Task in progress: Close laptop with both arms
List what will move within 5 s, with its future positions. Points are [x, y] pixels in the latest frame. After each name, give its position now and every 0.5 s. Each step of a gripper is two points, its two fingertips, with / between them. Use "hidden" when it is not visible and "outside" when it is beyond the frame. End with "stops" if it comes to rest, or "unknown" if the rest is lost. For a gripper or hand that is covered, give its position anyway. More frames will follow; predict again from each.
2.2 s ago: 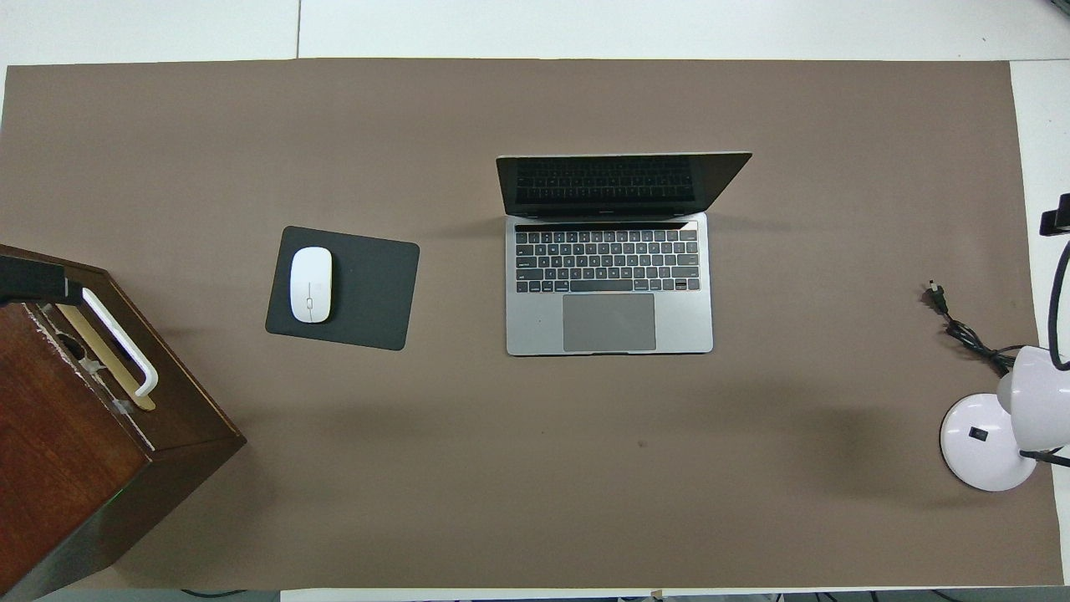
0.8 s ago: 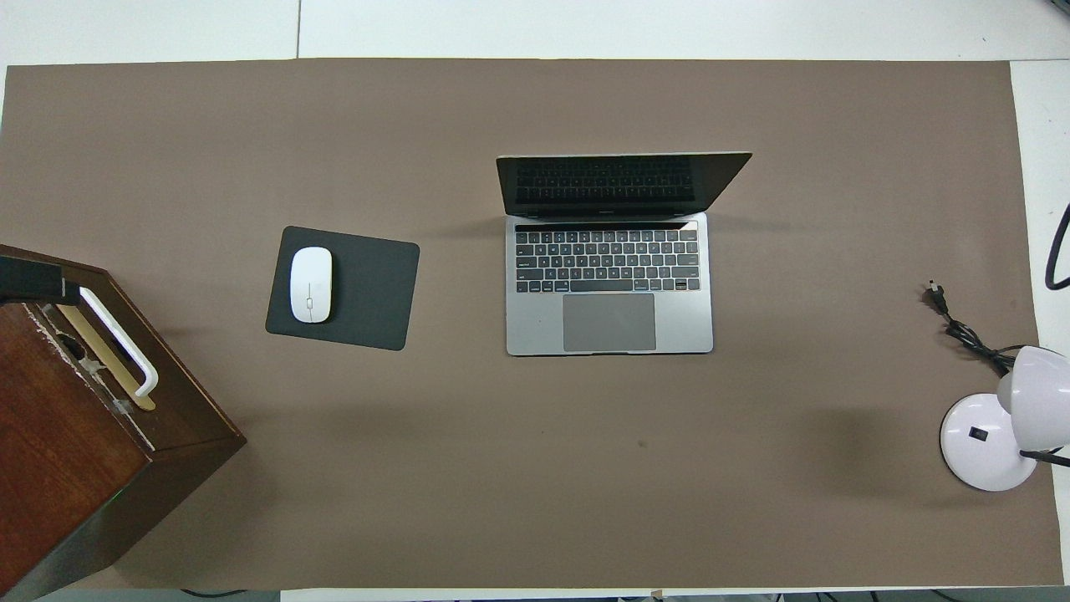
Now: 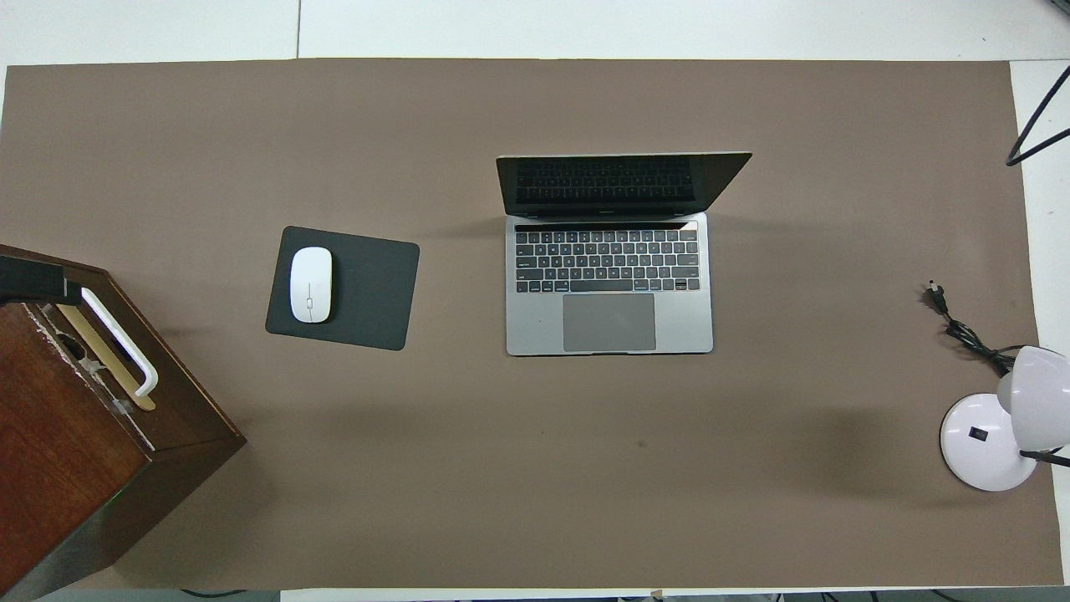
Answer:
robot's left gripper: [68, 292]/outside [68, 294]/outside [41, 302]/[40, 302] [79, 304]/[78, 304] [176, 322]/[176, 322] [283, 333]/[282, 333] [377, 342]/[376, 342] [466, 344]/[466, 344] [493, 338]/[493, 338] [521, 341]/[520, 341] [530, 338]/[530, 338]
robot's right gripper: outside [1066, 8]/[1065, 8] [1024, 2]/[1024, 2] outside outside outside [763, 5]/[762, 5] [707, 18]/[706, 18] [646, 44]/[645, 44] [631, 70]/[631, 70] [636, 103]/[635, 103]

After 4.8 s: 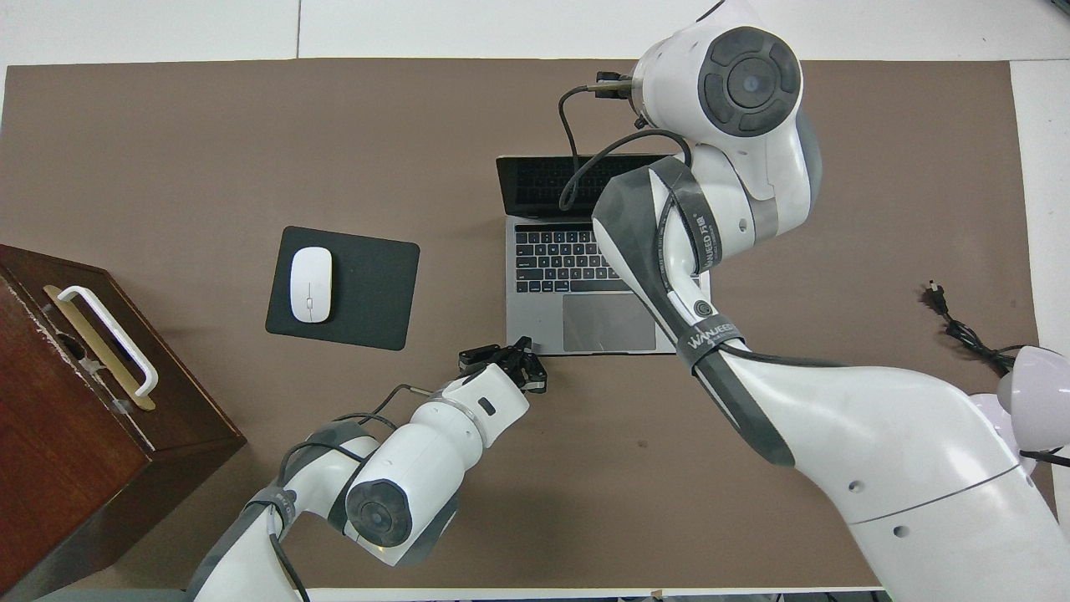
silver laptop: [615, 252] [615, 252] [615, 254] [614, 272] [614, 282] stops
robot's right gripper: [635, 86]/[634, 86] [635, 117]/[634, 117] [627, 157]/[627, 156] [624, 200]/[623, 200] [637, 230]/[636, 230] [637, 263]/[637, 263] [643, 296]/[643, 296] [649, 311]/[649, 311] [652, 320]/[651, 320] stops

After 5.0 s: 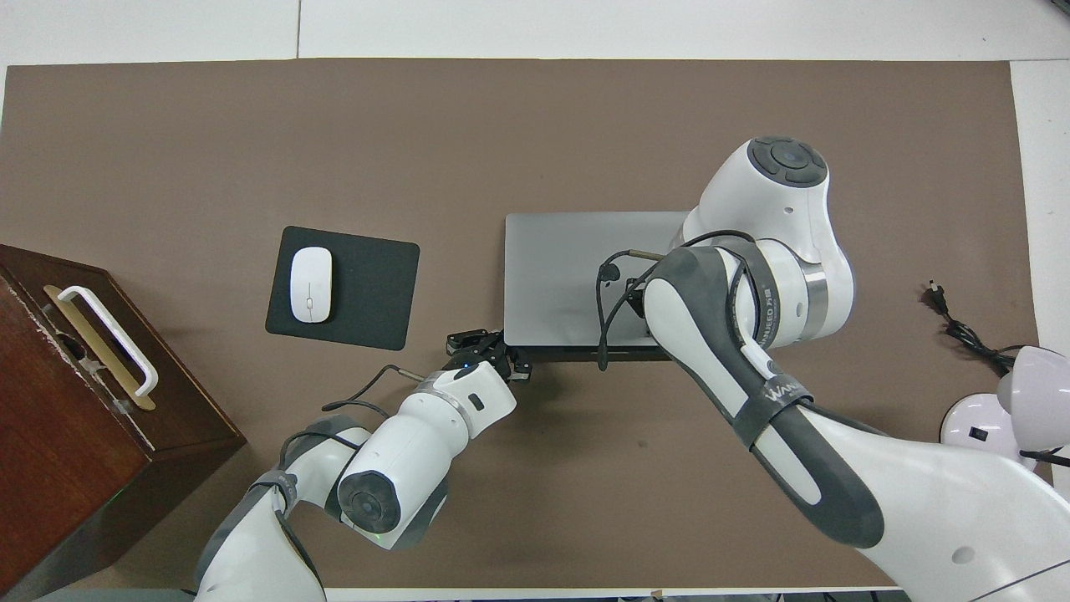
robot's left gripper: [513, 325]/[513, 324] [513, 325]/[513, 324] [513, 324]/[513, 324] [500, 328]/[500, 328] [474, 351]/[474, 351] [427, 354]/[426, 354] [322, 334]/[316, 333] [238, 324]/[181, 327] [152, 297]/[74, 309] [101, 271]/[15, 287] [101, 284]/[16, 300]
robot's right gripper: [651, 326]/[651, 326] [668, 318]/[667, 318] [905, 253]/[904, 253] outside outside outside/[997, 175] [1059, 172]/[965, 175] [1027, 192]/[933, 192] [1022, 220]/[929, 218] [1033, 241]/[940, 237] [1039, 242]/[946, 237]

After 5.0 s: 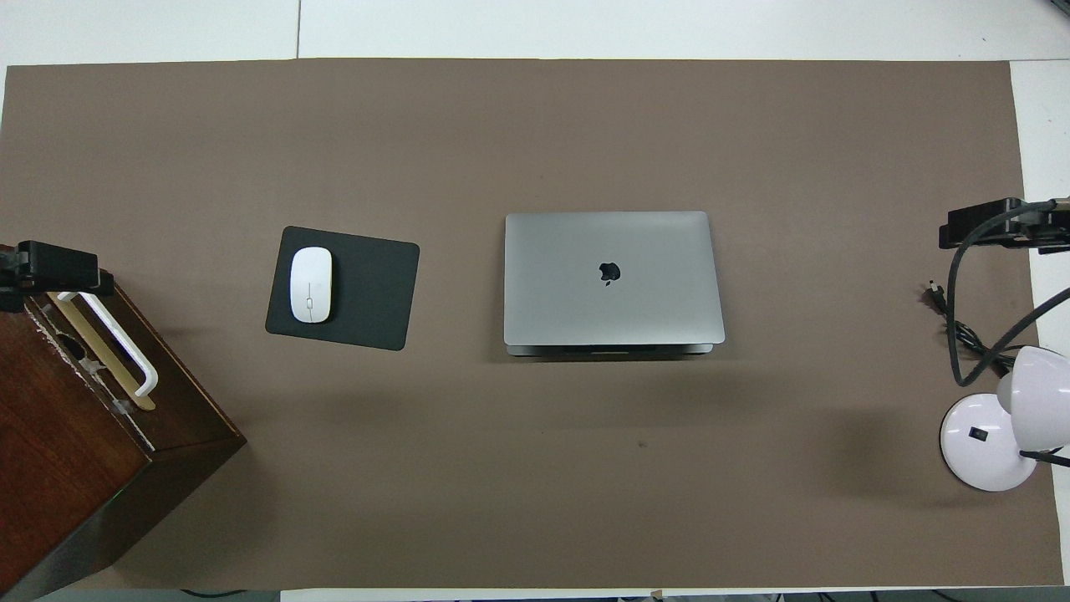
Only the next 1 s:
robot's left gripper: [102, 284]/[18, 301] [101, 284]/[12, 296] [94, 270]/[3, 282]

